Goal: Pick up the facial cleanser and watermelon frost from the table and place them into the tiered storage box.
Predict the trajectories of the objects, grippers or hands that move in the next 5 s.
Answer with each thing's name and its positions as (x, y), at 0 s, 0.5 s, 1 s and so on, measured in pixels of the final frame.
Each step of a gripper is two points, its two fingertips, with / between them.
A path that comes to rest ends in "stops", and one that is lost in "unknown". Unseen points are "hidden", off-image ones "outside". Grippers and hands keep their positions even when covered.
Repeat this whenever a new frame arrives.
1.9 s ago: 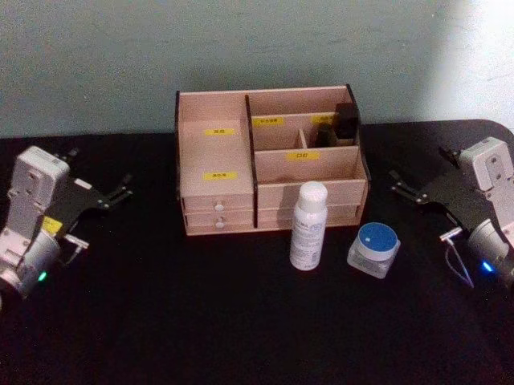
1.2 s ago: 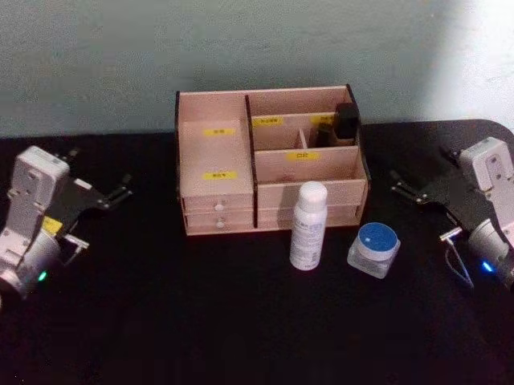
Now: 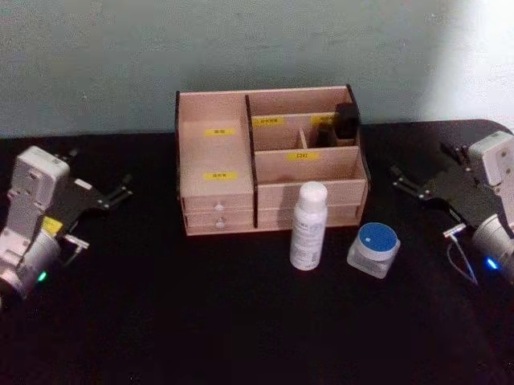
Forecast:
robot's right gripper: (397, 168)/(444, 142) (391, 177)/(439, 147) (360, 211)/(402, 174) (326, 234)/(363, 195) (310, 237)/(345, 203) (301, 237)/(335, 204) (293, 236)/(326, 203) (292, 229)/(326, 198) (290, 228)/(324, 197) stops

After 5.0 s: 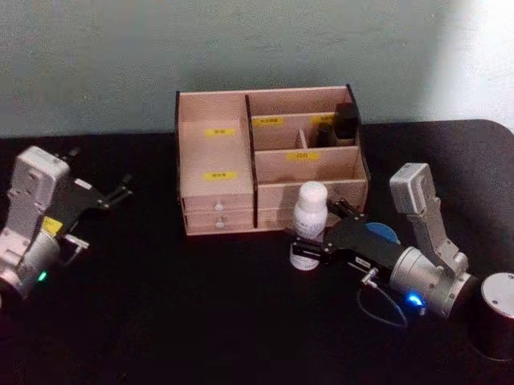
white spray bottle: (308, 226) (309, 225) (310, 224) (312, 213) (315, 178) (321, 124) (311, 100) (299, 99) (295, 102) (292, 105) (289, 108)
robot's right gripper: (288, 230)/(322, 200) (293, 224)/(316, 204) (294, 223)/(314, 205) (294, 221)/(314, 202) (299, 178)/(320, 160) (304, 118)/(328, 102) (294, 98)/(317, 83) (282, 97)/(305, 83) (276, 95)/(299, 80) (275, 97)/(297, 83) (273, 105)/(296, 92)

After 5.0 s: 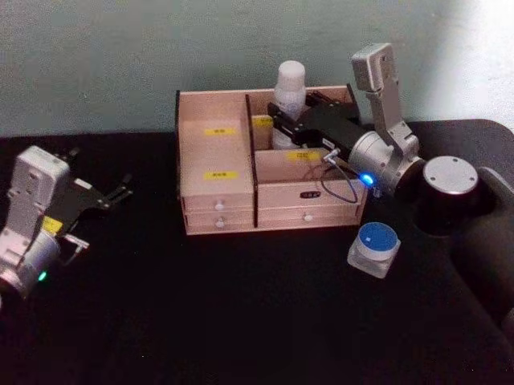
white spray bottle: (289, 108) (287, 116) (287, 120) (287, 122) stops
robot's right gripper: (273, 105)/(296, 92) (272, 114)/(294, 101) (273, 117)/(294, 104) (273, 117)/(295, 104) (268, 120)/(301, 101) (266, 122)/(303, 100) (277, 103)/(316, 79) (314, 124)/(355, 96) (351, 171)/(389, 138) (372, 218)/(408, 187) (370, 240)/(404, 210)

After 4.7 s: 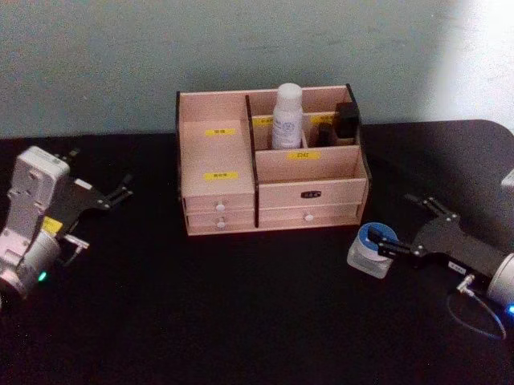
robot's right gripper: (372, 229)/(407, 198) (369, 242)/(403, 214) (367, 247)/(400, 221) (363, 250)/(396, 225) (362, 250)/(395, 225) (365, 252)/(398, 227) (366, 252)/(399, 228) (365, 252)/(398, 228) (365, 252)/(398, 228) (366, 251)/(397, 228) (368, 248)/(394, 230)

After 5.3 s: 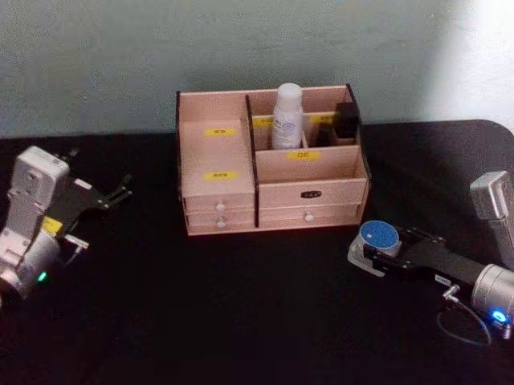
clear jar with blue lid: (374, 248) (374, 248) (371, 246) (342, 225) (313, 203) (284, 184) (259, 172) (239, 161) (230, 157) (226, 157) (225, 156)
robot's right gripper: (369, 248)/(393, 230) (369, 248)/(393, 230) (366, 245)/(389, 227) (347, 233)/(369, 212) (312, 205)/(333, 181) (278, 184)/(298, 159) (249, 172)/(269, 147) (231, 164)/(251, 138) (223, 159)/(242, 134) stops

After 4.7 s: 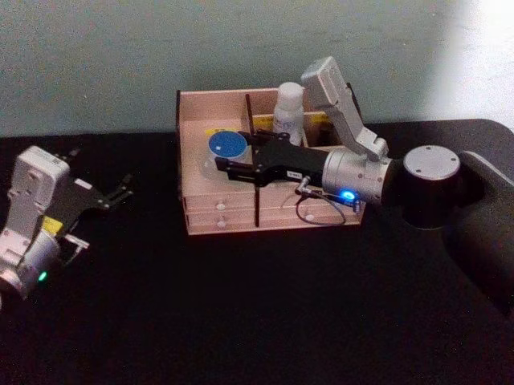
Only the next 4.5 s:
robot's right gripper: (220, 159)/(239, 136) (220, 156)/(240, 134) (220, 155)/(240, 134) (219, 157)/(242, 132) (217, 160)/(245, 130) (230, 147)/(260, 112) (310, 179)/(340, 140) (399, 144)/(447, 130) (398, 161)/(447, 152) (400, 160)/(448, 151)

